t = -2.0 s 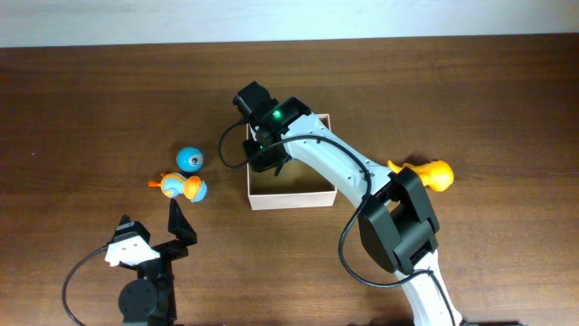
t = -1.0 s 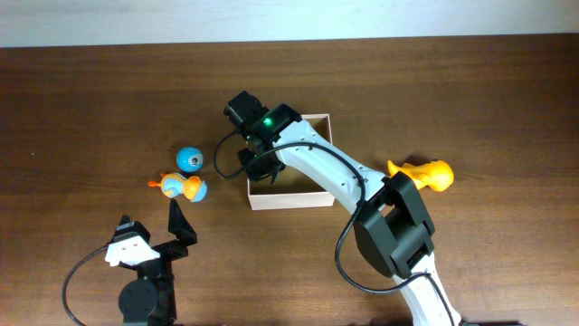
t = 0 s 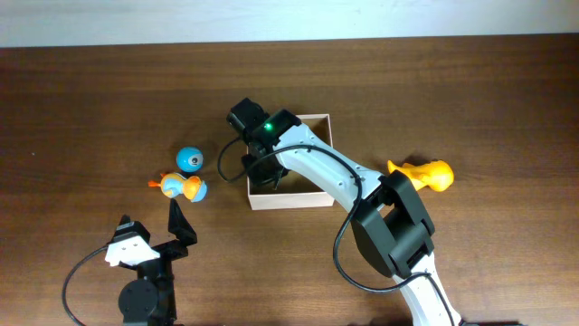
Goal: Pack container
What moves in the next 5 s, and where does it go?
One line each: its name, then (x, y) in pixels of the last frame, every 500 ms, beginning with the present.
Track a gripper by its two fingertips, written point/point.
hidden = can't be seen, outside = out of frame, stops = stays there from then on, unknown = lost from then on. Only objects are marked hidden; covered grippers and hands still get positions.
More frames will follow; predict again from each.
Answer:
robot's right gripper: (263, 175)/(268, 174) (261, 166)/(265, 165) (261, 160)/(266, 158) (264, 163)/(270, 161) (268, 156)/(274, 153) (312, 124)/(318, 122) (315, 136)/(321, 134) (313, 141)/(319, 139) (308, 144)/(314, 142) (299, 148)/(305, 146) (297, 150)/(302, 148)

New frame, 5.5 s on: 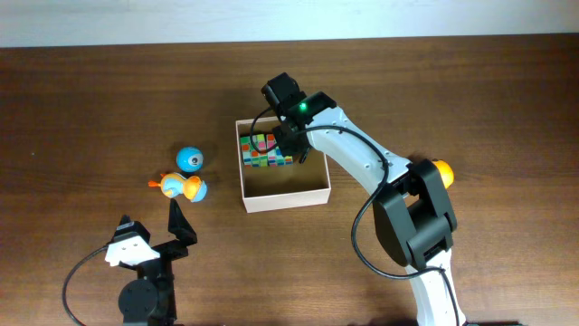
pale pink open box: (283, 164) (281, 164) (279, 165) (279, 165) (284, 164) (288, 163) (293, 162) (295, 162) (298, 162) stops
multicolored puzzle cube: (254, 150) (251, 151) (249, 152) (249, 153) (254, 152) (259, 151) (263, 150) (266, 149) (269, 149) stops
multicolored puzzle cube: (280, 149) (277, 150) (274, 151) (274, 151) (279, 150) (284, 150) (288, 149) (292, 149) (294, 149) stops
robot's right gripper: (295, 142)/(300, 139) (293, 141)/(298, 139) (288, 143)/(292, 140) (298, 137)/(304, 135) (308, 137)/(314, 135) (312, 139)/(318, 138) (315, 139)/(321, 140) (319, 140)/(325, 141) (320, 141)/(326, 143) (313, 141)/(331, 144) (326, 124)/(360, 126)

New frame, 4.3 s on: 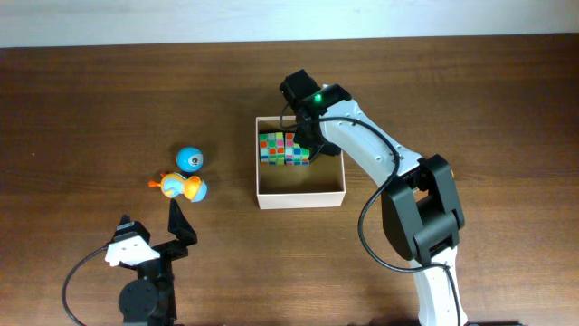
yellow rubber animal toy: (421, 177) (421, 177) (421, 177) (421, 177) (421, 177) (421, 177) (421, 177) (420, 178) (420, 178) (410, 164) (385, 133)
robot's right gripper: (317, 142)/(330, 146) (312, 128)/(333, 130) (393, 122)/(435, 130) (413, 151)/(440, 170) (412, 161)/(430, 177) (410, 176)/(424, 189) (417, 179)/(421, 183) (423, 177)/(427, 180) (426, 179)/(426, 179) (429, 159)/(429, 159) (402, 123)/(402, 123)

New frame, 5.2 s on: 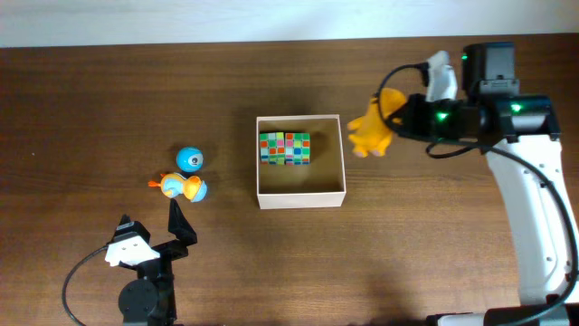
yellow rubber animal toy: (377, 123) (335, 148) (298, 170) (294, 172) (286, 177) stops
robot's left gripper: (128, 215)/(172, 200) (128, 215)/(172, 200) (128, 215)/(172, 200) (128, 215)/(172, 200) (128, 215)/(172, 200) (128, 215)/(172, 200) (128, 215)/(172, 200) (128, 215)/(172, 200) (144, 212)/(190, 205) (115, 171)/(172, 166) (150, 180)/(198, 176)
robot's right gripper: (385, 121)/(385, 121) (328, 146)/(328, 146) (307, 161)/(307, 161) (300, 159)/(300, 159) (290, 167)/(290, 167) (282, 164)/(297, 173) (294, 143)/(317, 150) (412, 102)/(457, 128) (422, 143)/(463, 165) stops

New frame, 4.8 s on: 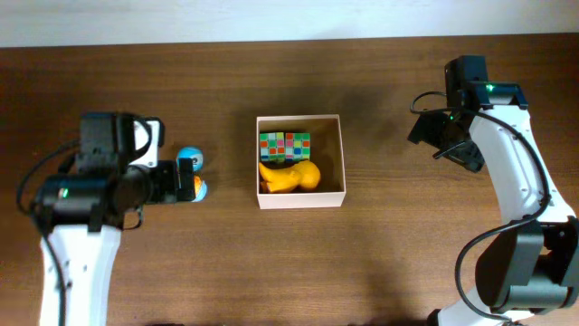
orange and blue toy duck: (181, 187) (181, 187) (181, 187) (181, 187) (182, 189) (183, 194) (182, 198) (178, 198) (197, 164) hidden hidden
robot's left gripper: (141, 178)/(192, 175) (163, 180)/(207, 176) (175, 187)/(213, 183) (173, 189)/(204, 187) (172, 187)/(205, 185) (183, 197)/(199, 196) (190, 201)/(192, 201) (187, 200)/(189, 200) (191, 171)/(193, 171) (250, 146)/(252, 146) (310, 150)/(312, 151)

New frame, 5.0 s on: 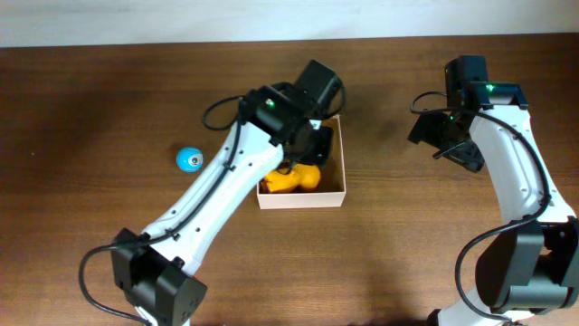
robot's left gripper: (310, 150)/(312, 151) (324, 167)/(327, 167) (315, 174)/(334, 177) (314, 174)/(338, 178) (316, 163)/(340, 166) (295, 161)/(319, 167) (291, 162)/(313, 169) (293, 167)/(314, 174) (292, 166)/(313, 173) (290, 158)/(312, 165) (290, 139)/(312, 145)

